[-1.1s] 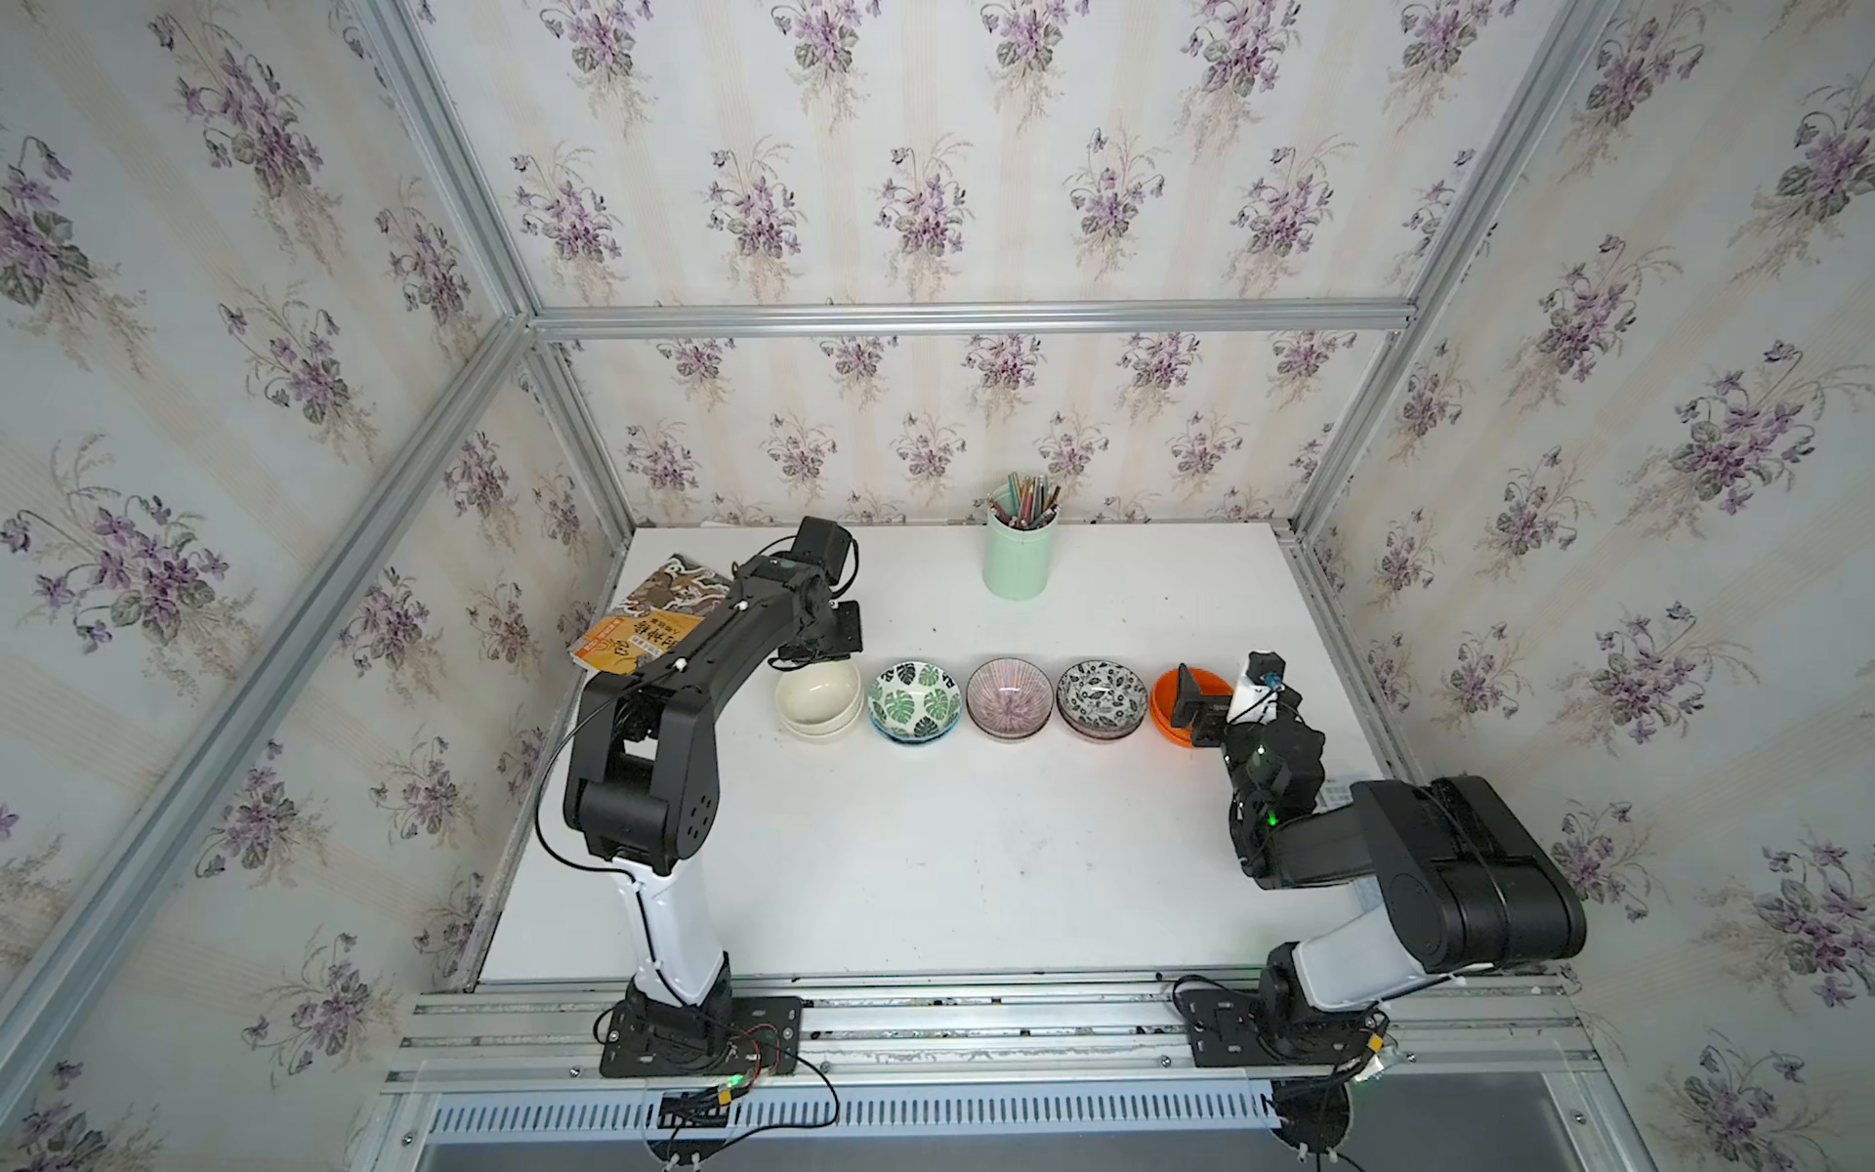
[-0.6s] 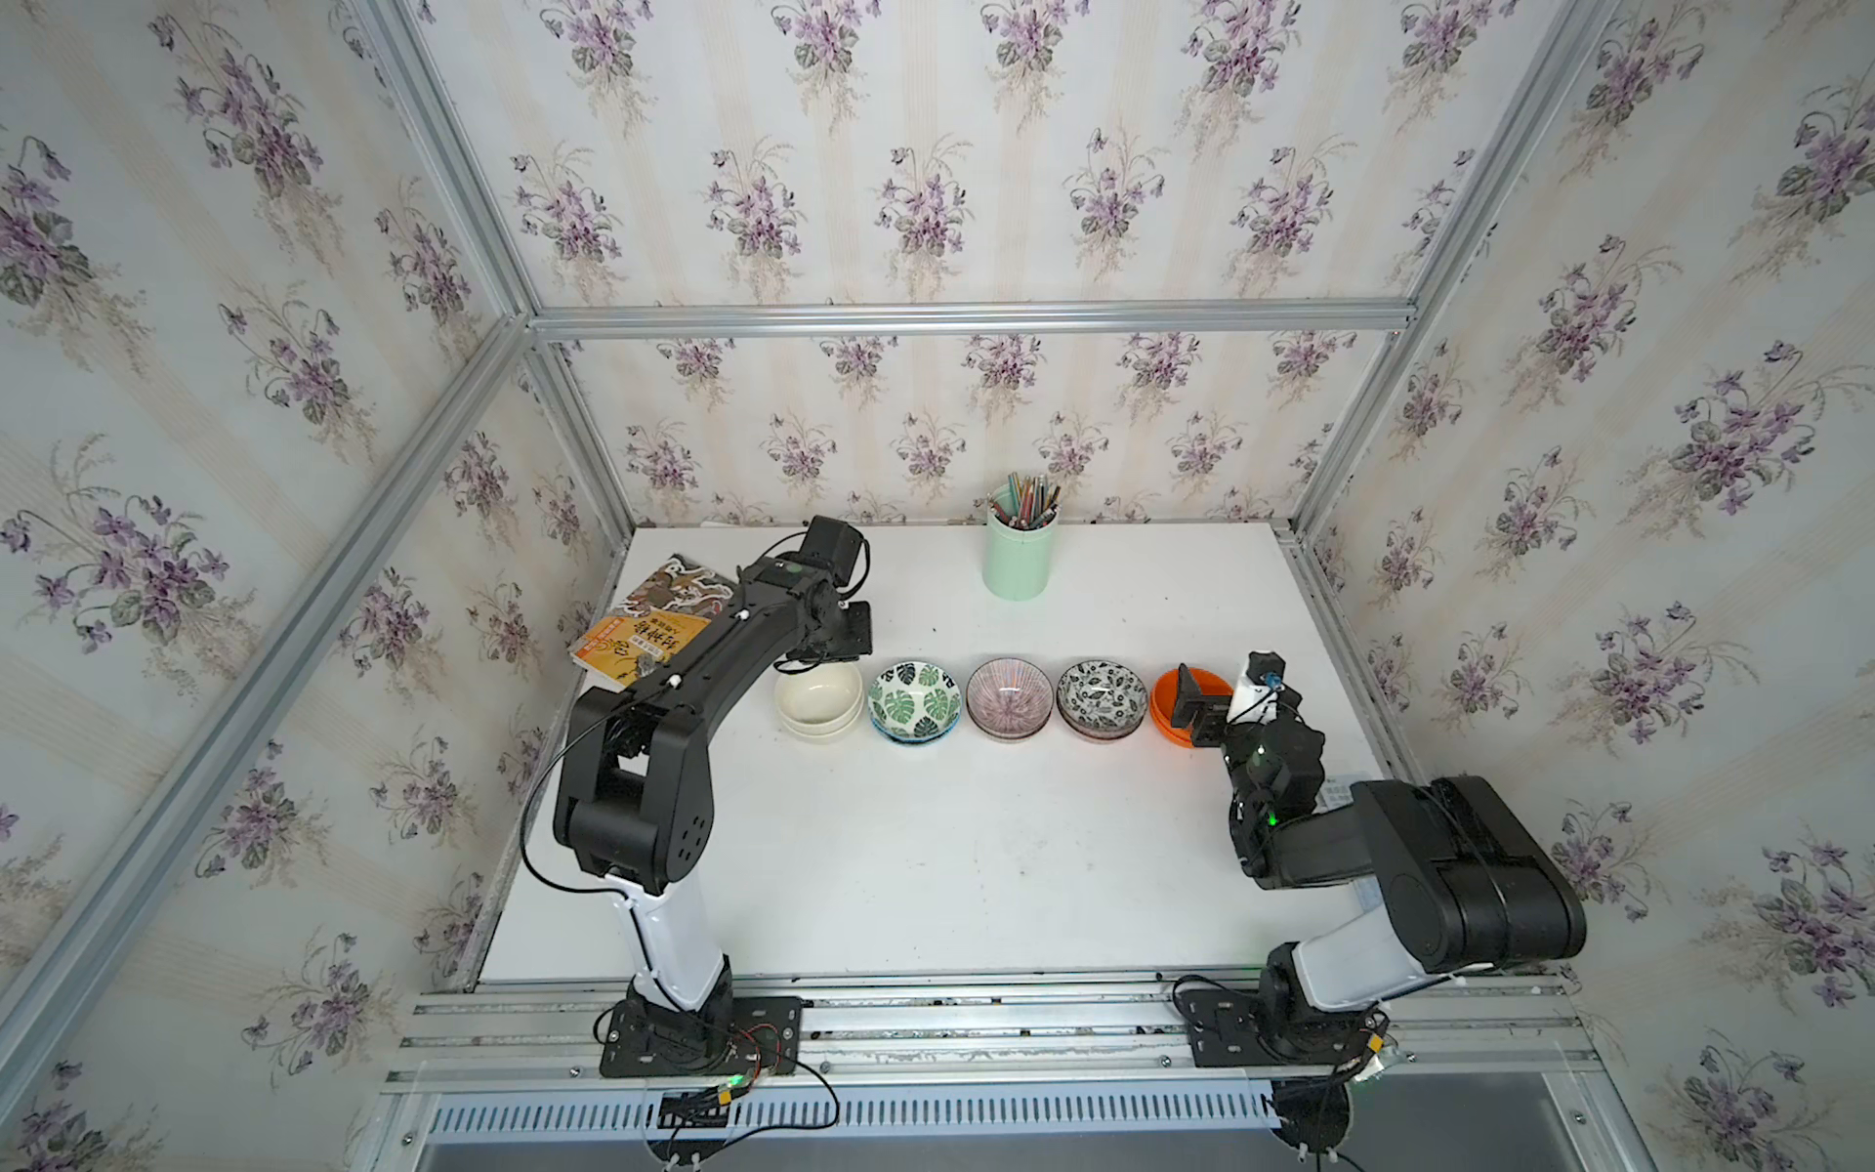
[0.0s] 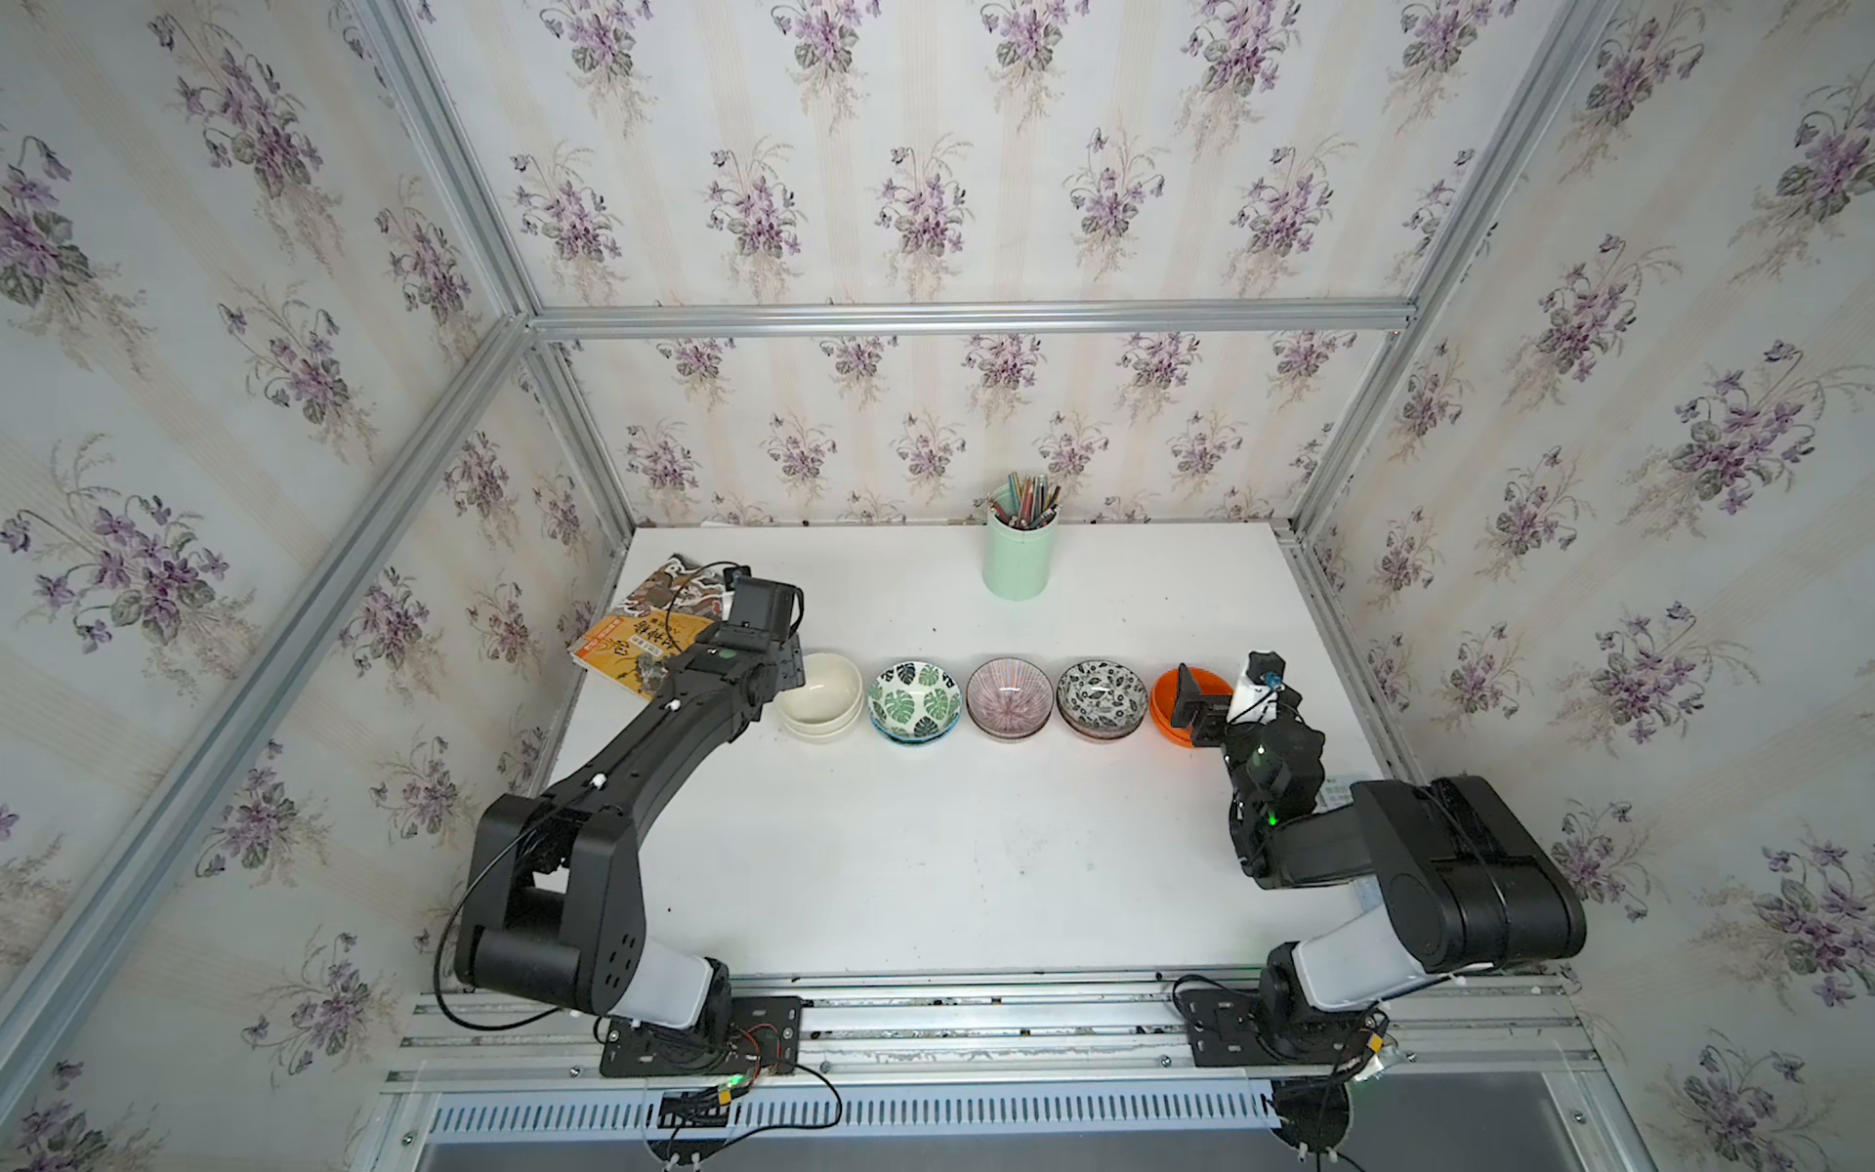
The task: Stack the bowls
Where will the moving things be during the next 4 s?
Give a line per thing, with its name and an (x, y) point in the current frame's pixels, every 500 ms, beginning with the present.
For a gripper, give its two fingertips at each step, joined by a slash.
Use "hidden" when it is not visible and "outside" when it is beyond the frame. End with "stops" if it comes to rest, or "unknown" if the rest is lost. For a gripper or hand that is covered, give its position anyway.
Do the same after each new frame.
robot's left gripper: (717, 665)/(778, 656) (691, 671)/(757, 664) (680, 682)/(745, 671) (672, 692)/(734, 676) (677, 694)/(740, 680) (679, 670)/(747, 658) (683, 686)/(752, 676) stops

